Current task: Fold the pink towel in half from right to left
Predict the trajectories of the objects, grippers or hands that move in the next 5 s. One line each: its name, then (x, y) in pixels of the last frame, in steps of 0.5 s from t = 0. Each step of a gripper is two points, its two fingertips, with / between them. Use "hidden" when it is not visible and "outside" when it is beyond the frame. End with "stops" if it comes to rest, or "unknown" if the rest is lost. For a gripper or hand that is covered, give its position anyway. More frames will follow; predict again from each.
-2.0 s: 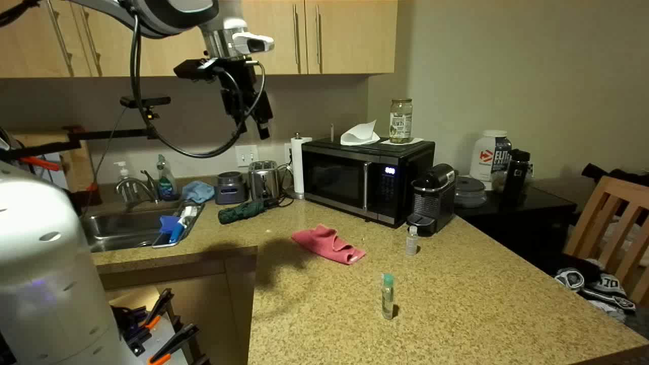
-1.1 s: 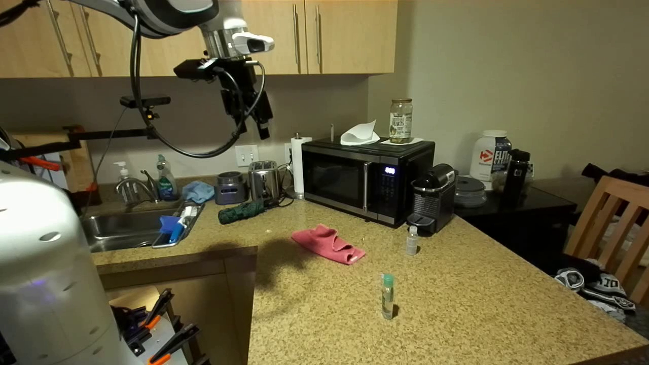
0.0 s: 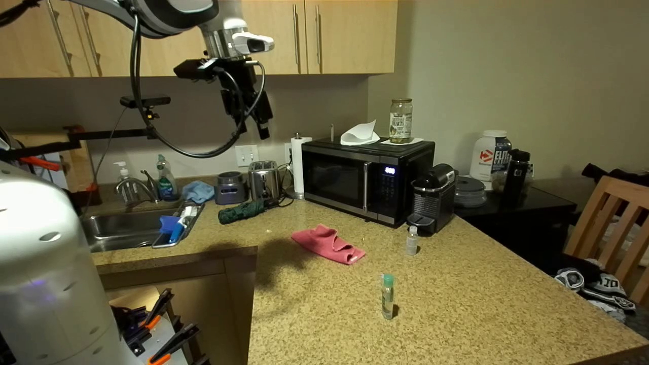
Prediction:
gripper: (265, 138)/(245, 133) (265, 138)/(245, 133) (265, 138)/(245, 133) (266, 140)/(246, 135) (288, 175)/(269, 166) (315, 196)/(295, 187) (345, 211)/(323, 201) (356, 226)/(336, 214) (360, 236)/(339, 223) (363, 244)/(342, 230) (362, 249)/(341, 235)

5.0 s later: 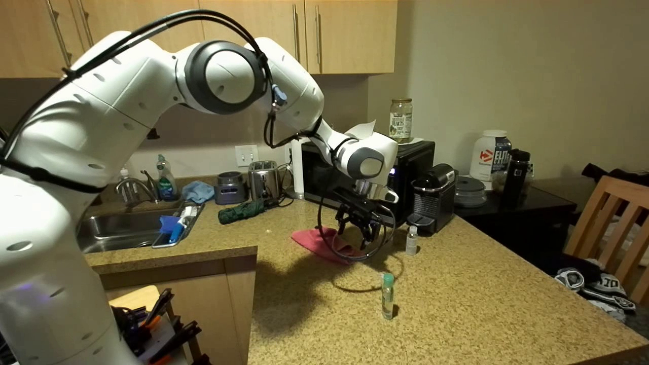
gripper: (362, 249)/(341, 235) (361, 251)/(341, 237) (367, 258)/(345, 245) (369, 260)/(346, 249) (368, 261)/(346, 250) (366, 264)/(345, 252) (361, 265)/(340, 253) (354, 267)/(334, 254) (361, 261)/(340, 249) stops

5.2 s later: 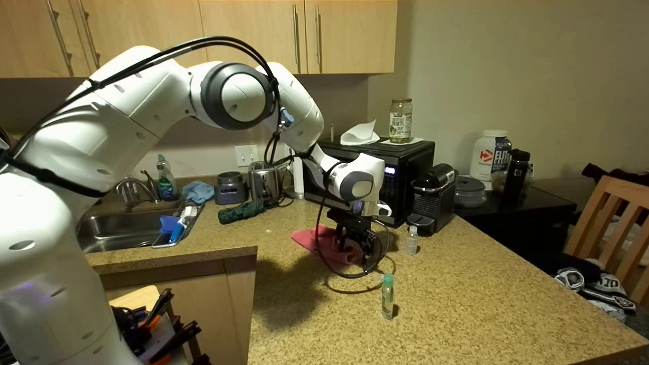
gripper: (363, 263)/(342, 251) (362, 264)/(348, 255) (357, 260)/(353, 258) (356, 258)/(354, 257) (350, 251)/(348, 251) (346, 247)/(345, 246) (348, 241)/(346, 241) (344, 234)/(343, 234) (339, 232)/(337, 232) (334, 229)/(333, 229) (331, 228)/(330, 228)

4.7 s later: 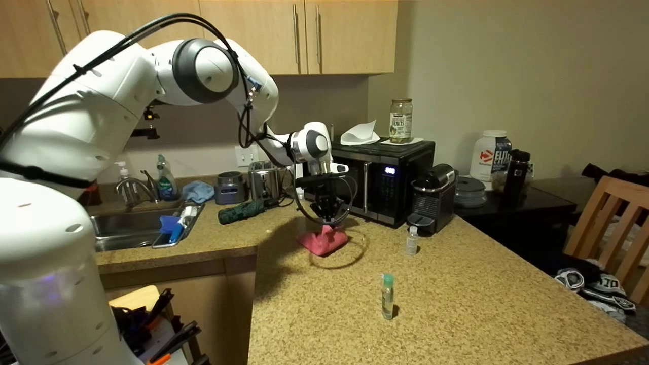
pink towel: (321, 240) (321, 239) (321, 238) (320, 237) (319, 236) (317, 235) (316, 234) (314, 233) (310, 232) (303, 228) (303, 231)
gripper: (332, 229)/(331, 229) (330, 226)/(329, 226) (328, 223)/(327, 224) (325, 222)/(324, 223) (320, 222)/(319, 223) (314, 221)/(313, 221) (314, 218)/(313, 219) (314, 219)/(312, 219) (308, 216)/(307, 217) (301, 212)/(300, 213) (303, 210)/(296, 214)

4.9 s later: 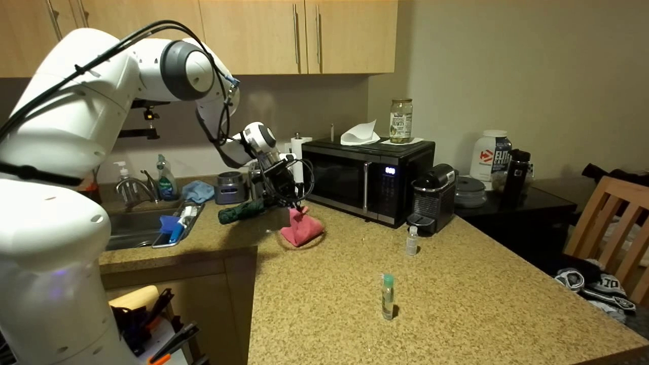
gripper: (301, 211)/(298, 213) (307, 208)/(294, 215) (321, 209)/(300, 216) (330, 214)/(310, 210) (328, 211)/(309, 199) (319, 213)/(300, 200) (312, 219)/(293, 206) (307, 226)/(287, 212) (310, 232)/(289, 221) (315, 238)/(294, 228) (317, 240)/(297, 231)

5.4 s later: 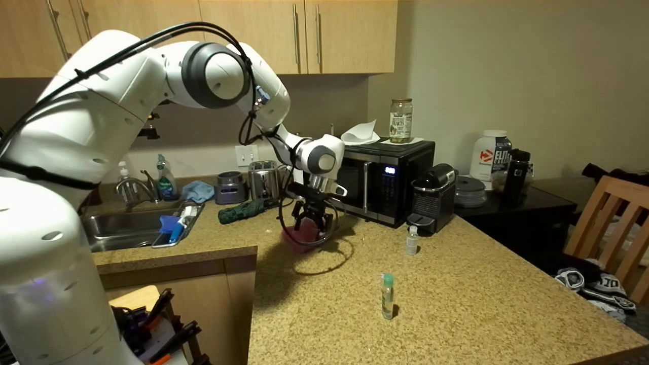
gripper: (317, 241)/(297, 231) (320, 232)/(301, 223) (319, 227)/(300, 218) (316, 226)/(297, 218) (313, 232)/(294, 223) (311, 235)/(292, 226) (308, 236)/(289, 227) (303, 237)/(291, 232) (298, 236)/(297, 235) (303, 230)/(301, 230) (303, 226)/(302, 225)

